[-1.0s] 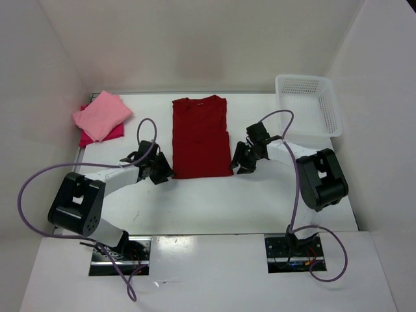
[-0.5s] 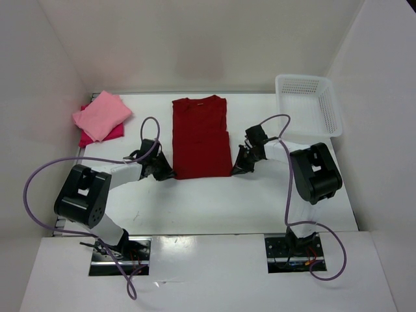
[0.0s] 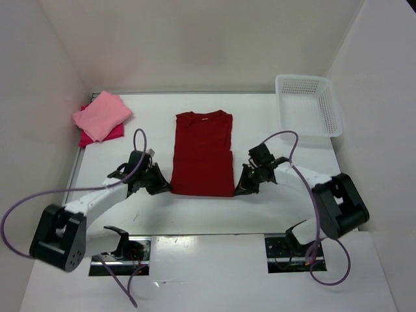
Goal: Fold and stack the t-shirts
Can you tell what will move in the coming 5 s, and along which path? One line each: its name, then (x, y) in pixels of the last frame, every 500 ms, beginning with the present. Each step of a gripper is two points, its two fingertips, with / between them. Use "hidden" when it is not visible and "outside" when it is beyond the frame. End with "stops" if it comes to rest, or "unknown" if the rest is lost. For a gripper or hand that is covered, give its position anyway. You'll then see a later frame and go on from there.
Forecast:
dark red t-shirt: (203, 155) (202, 152) (202, 145) (202, 144) (202, 144) (202, 146) (203, 147) (203, 147) (203, 146) (207, 131) (141, 118)
robot's left gripper: (172, 188)/(172, 188) (167, 153)/(167, 153) (173, 131)/(173, 131) (169, 118)/(173, 114) (187, 155)/(192, 152) (182, 158)/(187, 155) (185, 128)/(189, 125) (162, 130)/(172, 122) (173, 151)/(184, 144) (198, 131)/(198, 131) (120, 88)/(125, 79)
robot's right gripper: (234, 193)/(234, 193) (237, 150)/(237, 150) (232, 125)/(232, 125) (231, 117)/(236, 120) (214, 151)/(214, 151) (220, 155)/(221, 156) (214, 130)/(214, 130) (215, 129)/(219, 132) (220, 110)/(228, 115) (238, 136)/(246, 141) (242, 139)/(250, 145)

